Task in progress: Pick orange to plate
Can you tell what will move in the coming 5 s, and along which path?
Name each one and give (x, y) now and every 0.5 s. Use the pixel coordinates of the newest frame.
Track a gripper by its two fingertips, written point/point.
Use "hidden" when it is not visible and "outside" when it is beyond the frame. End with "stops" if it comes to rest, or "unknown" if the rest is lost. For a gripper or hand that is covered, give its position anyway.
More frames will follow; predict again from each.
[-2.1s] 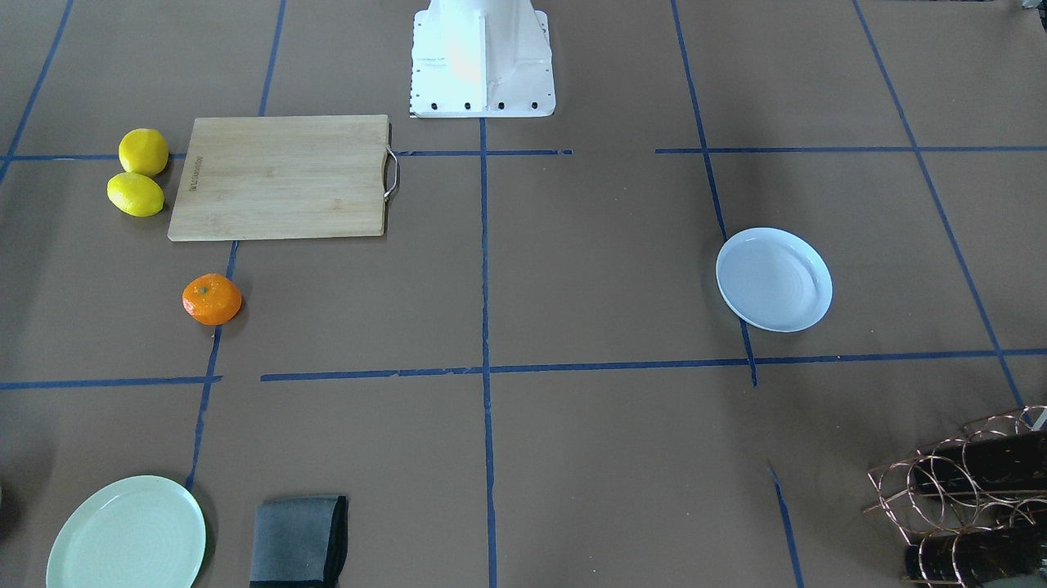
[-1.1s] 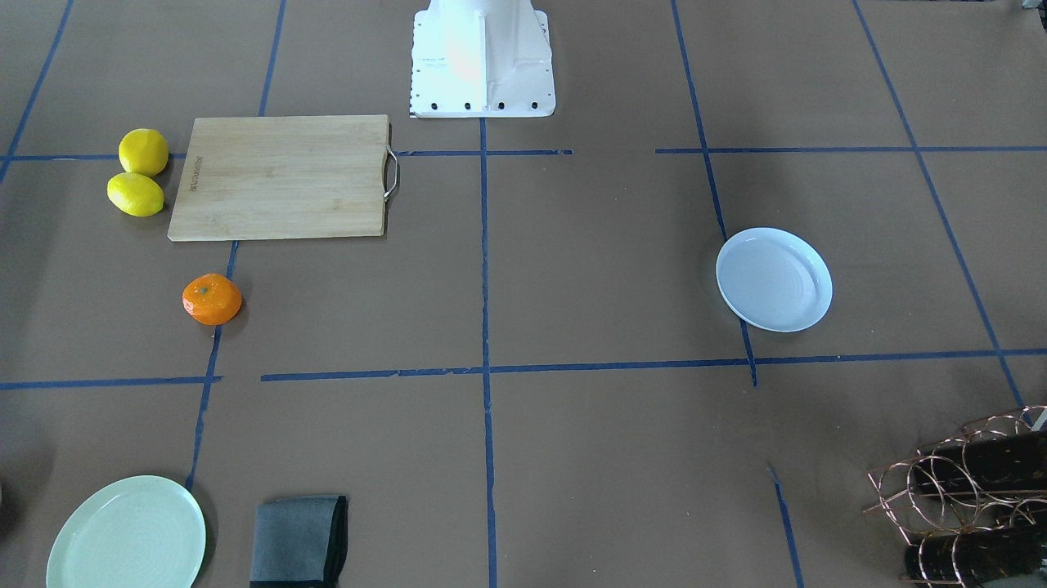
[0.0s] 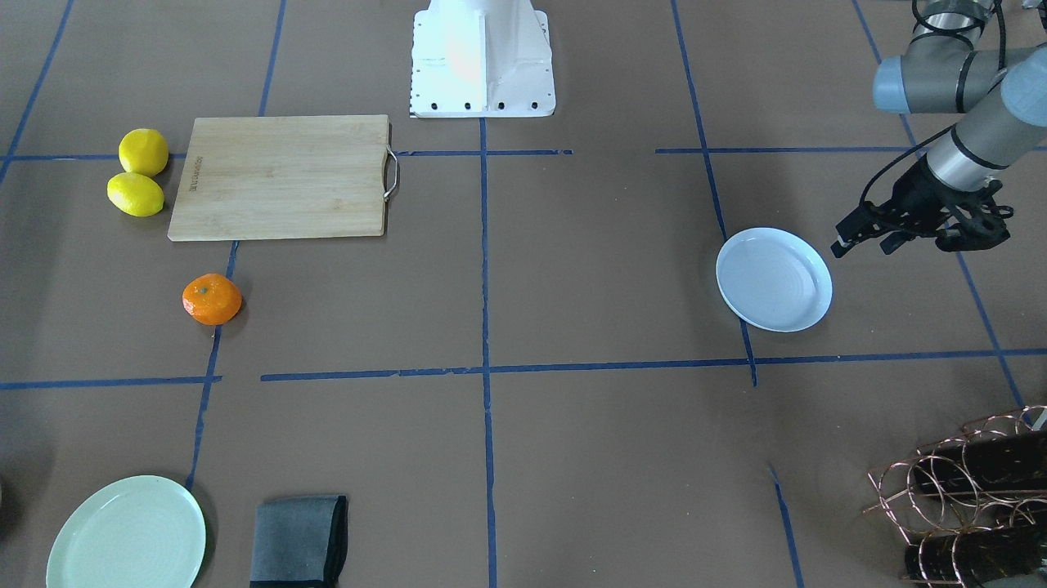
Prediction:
pale blue plate: (774, 279) (774, 279) (774, 279) (774, 279) (771, 276) (761, 266) (748, 263) (638, 266) (529, 269) (499, 275) (491, 281)
robot's left gripper: (882, 251)/(836, 253) (850, 254)/(806, 258) (841, 261)/(801, 265) (831, 262)/(799, 266) (821, 264)/(806, 265) (812, 255)/(811, 255) (807, 252)/(805, 252) (661, 255)/(660, 255) (569, 248)/(568, 248) (546, 258)/(545, 259) (568, 258)/(537, 264)

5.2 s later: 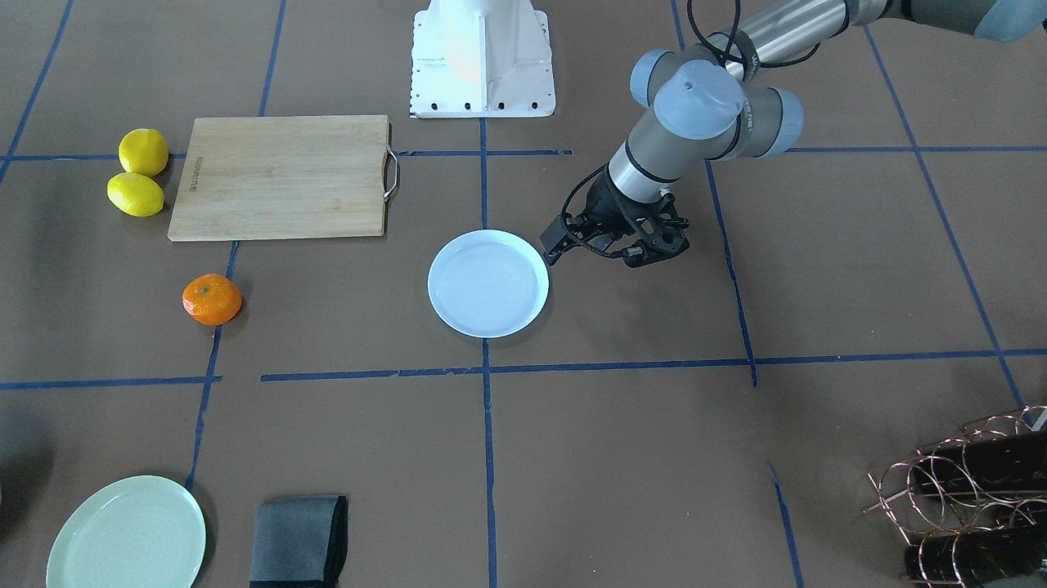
orange: (211, 299) (211, 299) (211, 299) (211, 299) (211, 299) (212, 298) (223, 295) (317, 283) (408, 273) (460, 279) (492, 283)
robot's left gripper: (595, 249)/(548, 259) (644, 229)/(592, 241) (714, 235)/(659, 246) (741, 238)/(684, 249) (743, 238)/(686, 249) (744, 238)/(688, 249) (748, 238)/(691, 250) (760, 236)/(703, 247) (848, 242)/(785, 248) (924, 243)/(857, 246) (943, 241)/(875, 243)
robot's right gripper: outside (69, 293)/outside (204, 287)/(141, 290) (237, 290)/(176, 293) (239, 296)/(179, 298) (241, 304)/(193, 306) (248, 298)/(200, 302) (324, 287)/(272, 291) (440, 276)/(391, 276) (503, 284)/(457, 282) (524, 287)/(471, 285)

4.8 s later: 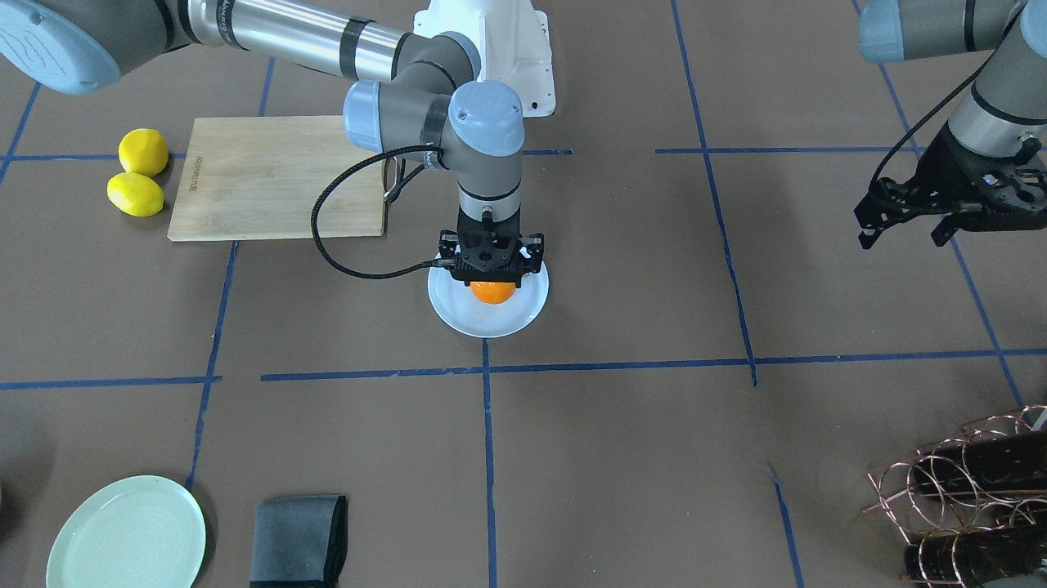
robot's left gripper: (933, 242)/(866, 244) (969, 240)/(899, 241) (1044, 229)/(969, 228) outside outside stops
robot's right gripper: (517, 287)/(471, 285) (531, 286)/(473, 285) (459, 273)/(391, 274) (264, 267)/(186, 279) (69, 262)/outside outside outside outside outside stops

